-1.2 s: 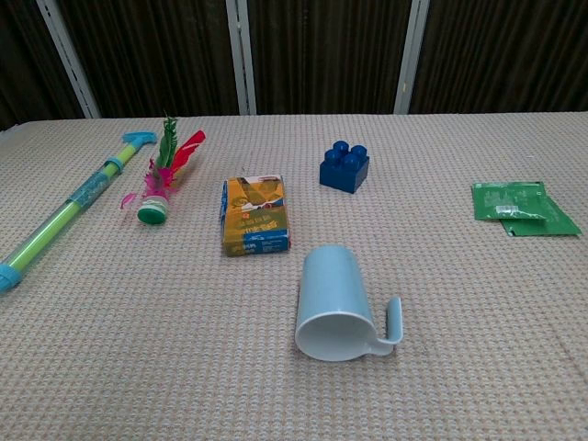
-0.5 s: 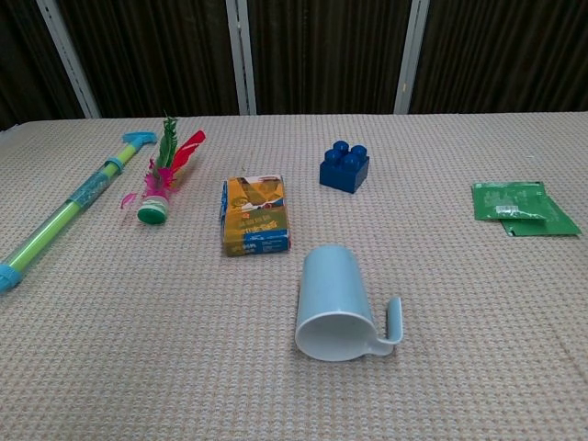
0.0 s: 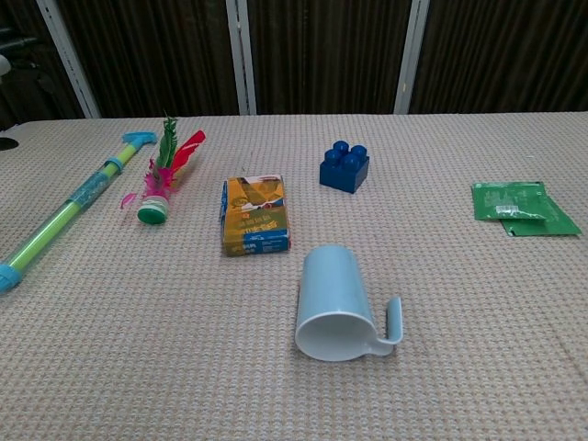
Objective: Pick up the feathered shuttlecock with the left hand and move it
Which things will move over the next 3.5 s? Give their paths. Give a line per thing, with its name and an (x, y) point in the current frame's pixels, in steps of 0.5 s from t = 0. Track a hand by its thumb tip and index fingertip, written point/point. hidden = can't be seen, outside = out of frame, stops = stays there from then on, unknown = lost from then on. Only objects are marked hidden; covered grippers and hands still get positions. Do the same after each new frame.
feathered shuttlecock: (163, 176) (163, 176) (163, 176) (162, 176) (163, 172) (174, 174) (217, 200) (228, 200)
orange and blue box: (255, 215) (255, 215) (255, 215) (255, 215) (255, 215) (259, 216) (273, 221) (273, 221)
left robot hand: (18, 144)/(51, 90) (108, 156)/(140, 109) (144, 169)/(178, 126) (148, 178)/(176, 146) (147, 171)/(164, 147) (156, 165)/(164, 147) (201, 175)/(221, 143) (219, 172)/(286, 85)

